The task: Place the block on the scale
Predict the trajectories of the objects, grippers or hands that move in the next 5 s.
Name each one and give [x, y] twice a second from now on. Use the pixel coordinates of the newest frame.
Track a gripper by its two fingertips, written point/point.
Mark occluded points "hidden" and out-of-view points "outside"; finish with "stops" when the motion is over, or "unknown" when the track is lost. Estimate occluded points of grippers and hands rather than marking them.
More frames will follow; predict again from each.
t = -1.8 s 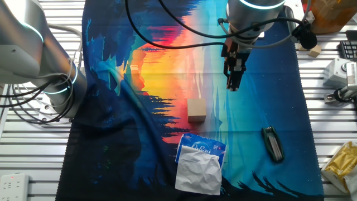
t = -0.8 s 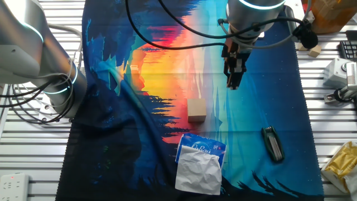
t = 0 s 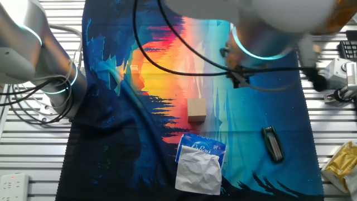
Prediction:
gripper: [230, 69]/[231, 76] [235, 68]/[235, 68] [237, 67]/[237, 67] [236, 71]/[236, 71] [225, 82]/[225, 82] [225, 84]/[225, 84] [224, 86]/[224, 88] [221, 84]/[222, 94] [219, 76]/[221, 101] [218, 77]/[221, 102] [217, 79]/[221, 103]

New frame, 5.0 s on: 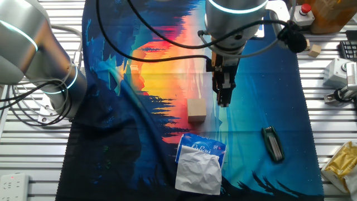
gripper: [217, 79]/[221, 103] [217, 79]/[221, 103] [216, 79]/[222, 103] [215, 79]/[223, 103] [216, 79]/[223, 103] [216, 79]/[221, 103] [225, 73]/[232, 97] [225, 74]/[230, 99] [217, 80]/[221, 105] [216, 86]/[219, 110] [218, 89]/[220, 112]

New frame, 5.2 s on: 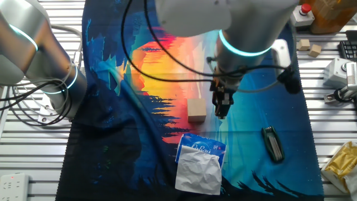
gripper: [216, 90]/[218, 113] [218, 94]/[220, 117] [218, 98]/[219, 122] [216, 100]/[217, 123] [216, 100]/[218, 123] [216, 100]/[219, 123] [216, 100]/[219, 123] [214, 101]/[217, 123] [208, 99]/[209, 122] [208, 97]/[209, 119] [202, 96]/[202, 117]

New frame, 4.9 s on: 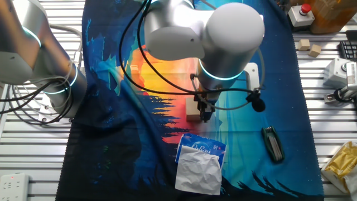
wooden block: [195, 109] [194, 108] [194, 105] [205, 95] [210, 90] [214, 86] [216, 83] [228, 57] [233, 40] [235, 33] [235, 32]
gripper: [202, 96]/[203, 118] [202, 99]/[202, 115] [201, 96]/[202, 111] [214, 86]/[213, 102] [223, 78]/[223, 94] [223, 78]/[222, 94] [226, 71]/[226, 87] [235, 50]/[234, 65] [243, 32]/[241, 46] [246, 26]/[244, 39] [245, 26]/[243, 39]

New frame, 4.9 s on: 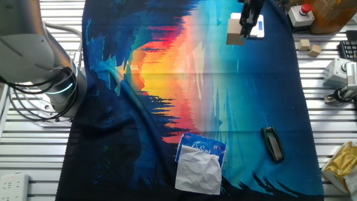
wooden block: [235, 32] [235, 32] [236, 32] [237, 33] [237, 33] [237, 32] [238, 24] [243, 15] [247, 8] [248, 11] [249, 14]
gripper: [245, 26]/[243, 39] [244, 26]/[242, 39] [244, 26]/[244, 39] [243, 26]/[246, 39] [241, 26]/[246, 39] [242, 24]/[246, 37] [245, 18]/[245, 31] [254, 6]/[252, 18] [255, 2]/[253, 14] [257, 6]/[255, 18] [258, 8]/[255, 20]

